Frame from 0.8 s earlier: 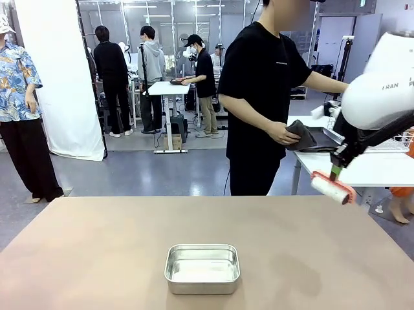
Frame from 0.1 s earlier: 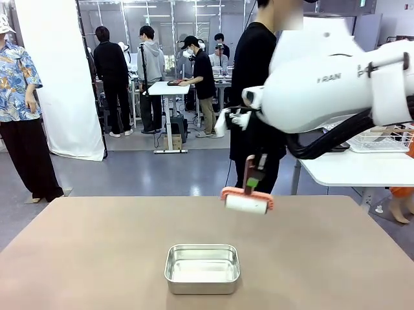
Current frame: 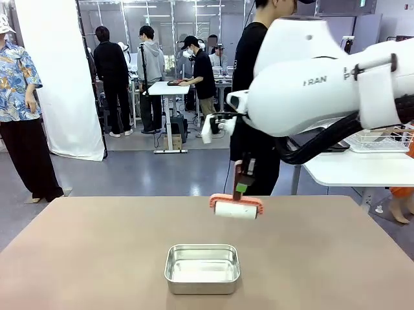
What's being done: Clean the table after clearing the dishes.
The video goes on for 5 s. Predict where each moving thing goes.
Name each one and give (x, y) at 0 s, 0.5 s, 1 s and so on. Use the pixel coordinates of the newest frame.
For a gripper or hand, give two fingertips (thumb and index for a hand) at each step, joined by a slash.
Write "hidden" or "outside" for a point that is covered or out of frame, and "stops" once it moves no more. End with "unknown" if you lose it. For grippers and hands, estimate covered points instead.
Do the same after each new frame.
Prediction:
pink lint roller: (237, 196) (213, 212) (206, 234) (205, 242) (204, 249) stops
hand on the left: outside outside outside outside (283, 152)/(279, 160) (261, 154)/(257, 162) (219, 163)/(215, 170) (162, 178)/(159, 184) (168, 179)/(165, 185) (173, 181)/(169, 187) (177, 188)/(173, 194)
robot's right gripper: (245, 182)/(244, 188) (218, 196)/(218, 203) (208, 219)/(207, 226) (203, 228)/(202, 235) (206, 237)/(205, 244) (207, 237)/(206, 243) (207, 236)/(206, 243) (209, 226)/(207, 249) (208, 215)/(205, 240) (207, 209)/(204, 234) (207, 210)/(204, 234)

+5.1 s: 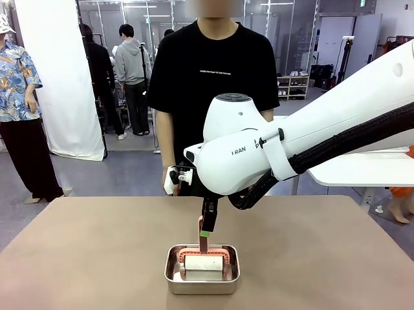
hand on the left: (177, 189)/(174, 196) (161, 191)/(157, 198) (155, 191)/(152, 198) (156, 191)/(153, 198) (162, 191)/(158, 198) stops
hand on the right: (246, 187)/(248, 193) (235, 189)/(238, 195) (226, 190)/(229, 196) (224, 191)/(227, 196) (228, 191)/(231, 196) (230, 190)/(234, 196) stops
robot's right gripper: (207, 210)/(204, 234) (207, 210)/(204, 234) (205, 207)/(201, 230) (218, 173)/(207, 175) (282, 164)/(279, 142) (349, 183)/(354, 156) (390, 200)/(399, 174) (400, 208)/(410, 181) outside stops

